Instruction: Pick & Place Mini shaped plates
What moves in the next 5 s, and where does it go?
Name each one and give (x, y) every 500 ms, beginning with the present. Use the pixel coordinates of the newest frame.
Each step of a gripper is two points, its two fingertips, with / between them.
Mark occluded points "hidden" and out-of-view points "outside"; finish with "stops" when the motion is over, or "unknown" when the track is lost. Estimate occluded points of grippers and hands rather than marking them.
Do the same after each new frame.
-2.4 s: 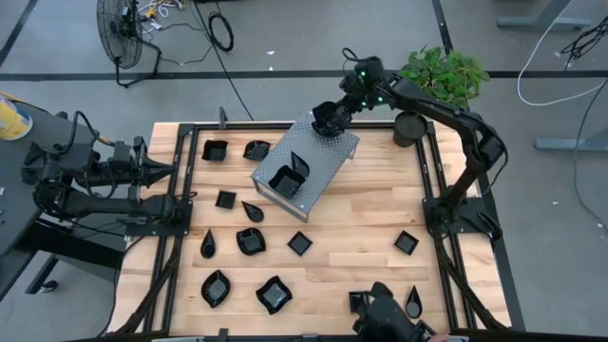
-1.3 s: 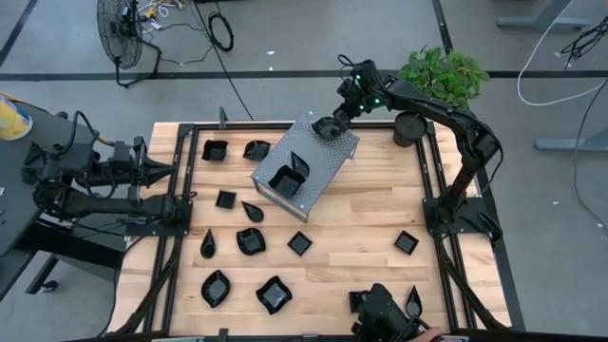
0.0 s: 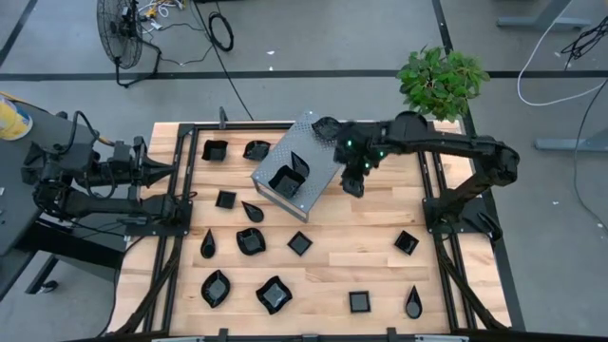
black square plate: (407, 242) (407, 242) (407, 242) (407, 242) (407, 242) (407, 242) (407, 242) (407, 242) (406, 242) (395, 242) (372, 219)
robot's right gripper: (342, 186)/(344, 179) (365, 219)/(367, 212) (393, 226)/(396, 220) (398, 229)/(393, 221) (399, 232)/(392, 227) (406, 237)/(399, 233) (405, 239)/(398, 234) (404, 238)/(400, 235) (402, 237)/(401, 237) (395, 236)/(394, 236) (368, 223)/(368, 223)

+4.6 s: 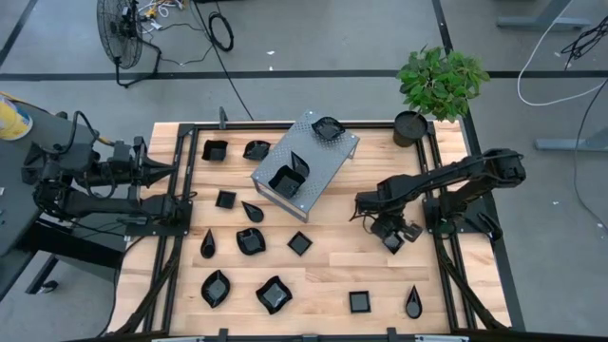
black square plate: (392, 242) (367, 214) (342, 185) (317, 157) (316, 152) stops
robot's right gripper: (390, 235)/(390, 235) (362, 217)/(362, 217) (341, 177)/(341, 177) (326, 155)/(326, 155) (322, 146)/(322, 146) (322, 145)/(322, 145) (321, 147)/(321, 147) (320, 148)/(320, 148) (319, 149)/(321, 147) (323, 146)/(326, 141) (321, 179)/(322, 173)

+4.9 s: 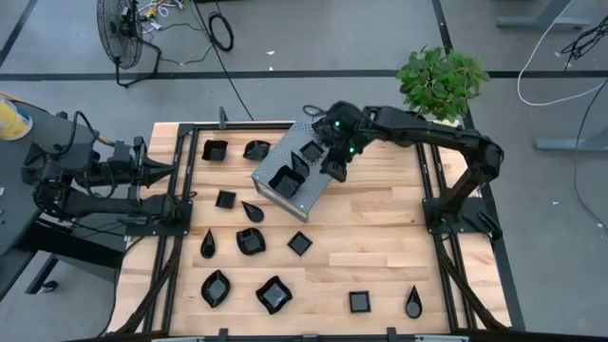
black square plate: (359, 301) (359, 301) (359, 301) (359, 301) (359, 301) (359, 301) (359, 301) (360, 302) (357, 297) (344, 266) (328, 220)
robot's right gripper: (322, 172)/(324, 166) (318, 205)/(319, 199) (318, 239)/(322, 234) (338, 271)/(337, 263) (351, 283)/(348, 272) (359, 300)/(354, 289) (356, 300)/(352, 290) (357, 300)/(353, 290) (353, 293)/(352, 292) (341, 276)/(341, 276) (323, 225)/(323, 225)

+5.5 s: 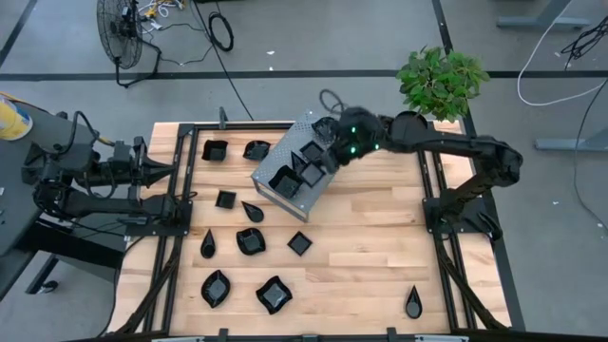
black square plate: (312, 174) (313, 164) (314, 154) (314, 143) (314, 146) (313, 149) stops
robot's right gripper: (316, 165)/(316, 165) (319, 138)/(319, 138) (318, 136)/(318, 136) (318, 135)/(318, 135) (318, 137)/(318, 137) (317, 139)/(317, 139) (316, 139)/(316, 139) (316, 138)/(317, 138) (316, 136)/(318, 135) (321, 178)/(322, 174) (331, 211)/(331, 206)

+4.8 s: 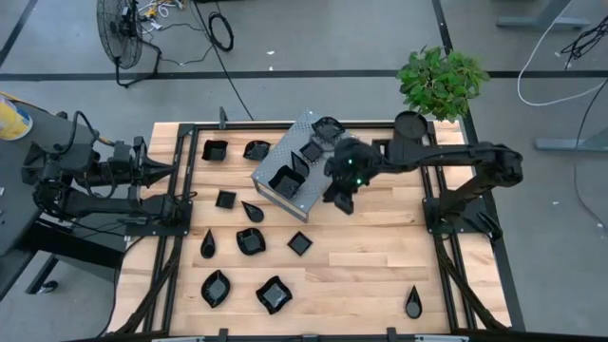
robot's right gripper: (324, 201)/(325, 197) (348, 233)/(346, 227) (376, 266)/(368, 259) (406, 296)/(394, 291) (413, 297)/(402, 293) (428, 299)/(425, 287) (418, 299)/(422, 288) (415, 295)/(422, 288) (416, 295)/(423, 288) (417, 296)/(423, 288) (419, 306)/(424, 297)

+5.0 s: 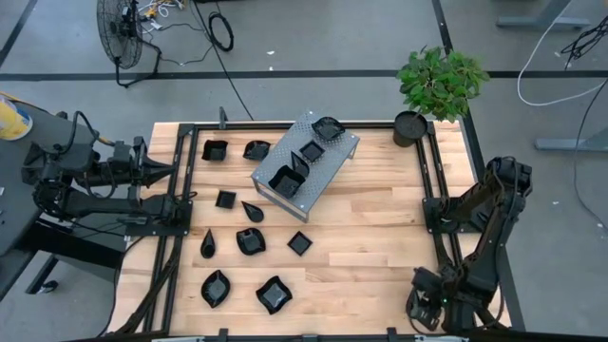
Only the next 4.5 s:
robot's right gripper: (419, 306)/(424, 297) (403, 310)/(408, 301) (392, 308)/(402, 303) (397, 298)/(408, 295) (399, 307)/(406, 304) (398, 322)/(404, 318) (415, 313)/(422, 309) (413, 306)/(424, 300) (413, 305)/(422, 300) (413, 304)/(415, 303)

